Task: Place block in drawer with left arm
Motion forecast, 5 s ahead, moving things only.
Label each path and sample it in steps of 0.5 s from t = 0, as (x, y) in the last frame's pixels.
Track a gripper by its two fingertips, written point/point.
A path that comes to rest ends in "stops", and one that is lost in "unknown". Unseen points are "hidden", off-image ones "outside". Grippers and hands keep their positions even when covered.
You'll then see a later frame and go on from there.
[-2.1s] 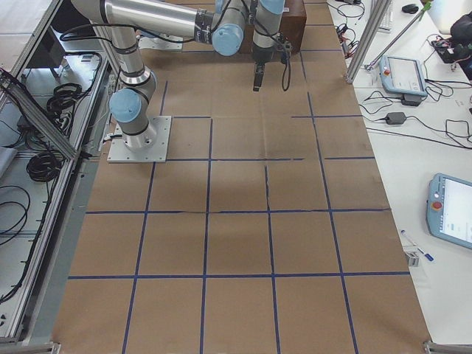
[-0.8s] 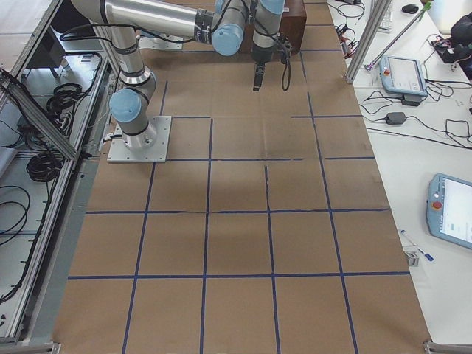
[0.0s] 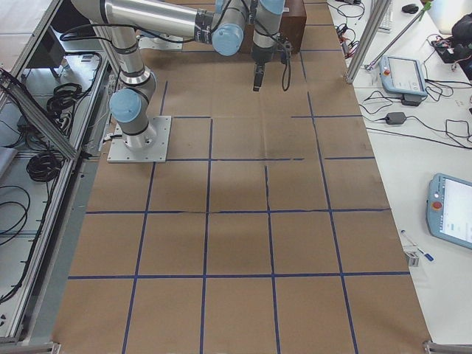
robot's left gripper: outside/(251, 2) outside outside outside outside outside outside outside outside outside outside

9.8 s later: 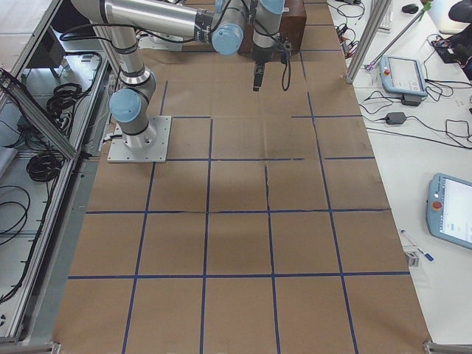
robot's left gripper: outside outside outside outside outside outside outside outside outside outside/(262, 3) outside/(256, 8)

